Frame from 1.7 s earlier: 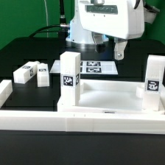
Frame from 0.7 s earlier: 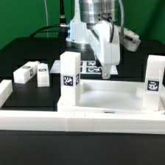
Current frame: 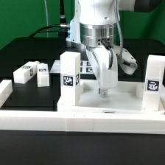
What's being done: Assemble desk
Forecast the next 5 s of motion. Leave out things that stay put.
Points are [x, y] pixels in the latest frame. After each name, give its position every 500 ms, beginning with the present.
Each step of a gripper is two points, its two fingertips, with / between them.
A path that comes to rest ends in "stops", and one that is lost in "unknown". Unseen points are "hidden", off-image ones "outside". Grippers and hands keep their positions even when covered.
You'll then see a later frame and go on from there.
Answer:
white desk top with two legs: [112, 92] [113, 92] [115, 92] [113, 91] [110, 88] [108, 86] [107, 84] [104, 83] [101, 83] [93, 82] [85, 82]
white tagged desk leg: [43, 75] [43, 75] [43, 75] [43, 75] [43, 75] [43, 75] [43, 75] [43, 75] [43, 75] [41, 75] [39, 75]
gripper: [97, 82]/[103, 94] [99, 87]/[100, 89] [97, 87]/[98, 89] [94, 85]/[95, 87] [82, 80]/[84, 81] [76, 80]/[78, 81] [74, 84]/[77, 84] [73, 84]/[75, 84] [77, 90]/[79, 90] [73, 90]/[75, 89] [81, 97]/[82, 96]

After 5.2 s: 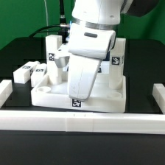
white desk top with two legs: [82, 83] [80, 85] [95, 90] [104, 91] [107, 91] [110, 92] [111, 92] stops
gripper: [82, 99]/[82, 98] [86, 102]/[86, 101] [103, 112]/[103, 110] [108, 110]/[108, 108] [112, 110]/[112, 109] [119, 111]/[119, 109] [116, 107]/[117, 91] [98, 85]/[103, 67] [84, 82]/[95, 65] [76, 80]/[97, 68] [35, 66]/[67, 61]

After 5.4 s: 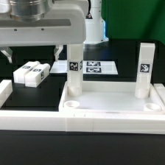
gripper: [17, 61]/[49, 60] [4, 61]/[35, 59] [1, 62]/[29, 61] [2, 65]/[26, 65] [6, 66]/[30, 67] [10, 67]/[33, 67] [13, 72]/[37, 73] [19, 71]/[42, 72] [18, 74]/[41, 76] [23, 77]/[46, 80] [27, 78]/[41, 79]

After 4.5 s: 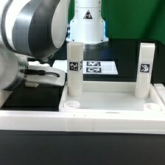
white tagged desk leg: [37, 75] [39, 75] [35, 68] [31, 61] [24, 59] [18, 53] [12, 51] [20, 45] [39, 43] [70, 54] [68, 60]
gripper: [23, 77]/[46, 80] [27, 78]/[41, 79] [29, 78]/[39, 79] [22, 71]/[33, 71] [14, 58]/[26, 59] [7, 49]/[19, 50] outside/[13, 42] [10, 26]/[25, 27] [16, 25]/[32, 25] [62, 35]/[80, 36] [62, 37]/[81, 38]

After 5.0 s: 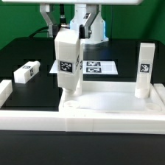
white tagged desk leg: [68, 60] [114, 59] [118, 60] [147, 60] [164, 65] hidden [164, 64] [163, 66] [158, 70] [157, 71] [159, 71]
gripper: [62, 37]/[81, 38] [108, 33]/[128, 33] [107, 34]/[128, 34] [142, 35]/[161, 34] [160, 37]/outside outside [164, 38]/outside [162, 40]/outside [155, 45]/outside [155, 46]/outside [158, 45]/outside

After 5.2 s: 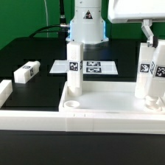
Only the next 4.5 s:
white tagged desk leg: [160, 71] [155, 74] [160, 75] [160, 74] [161, 74] [162, 77] [162, 77] stops
gripper: [158, 46]/outside [153, 49]/outside [157, 49]/outside [155, 47]/outside [157, 48]/outside [159, 52]/outside stops

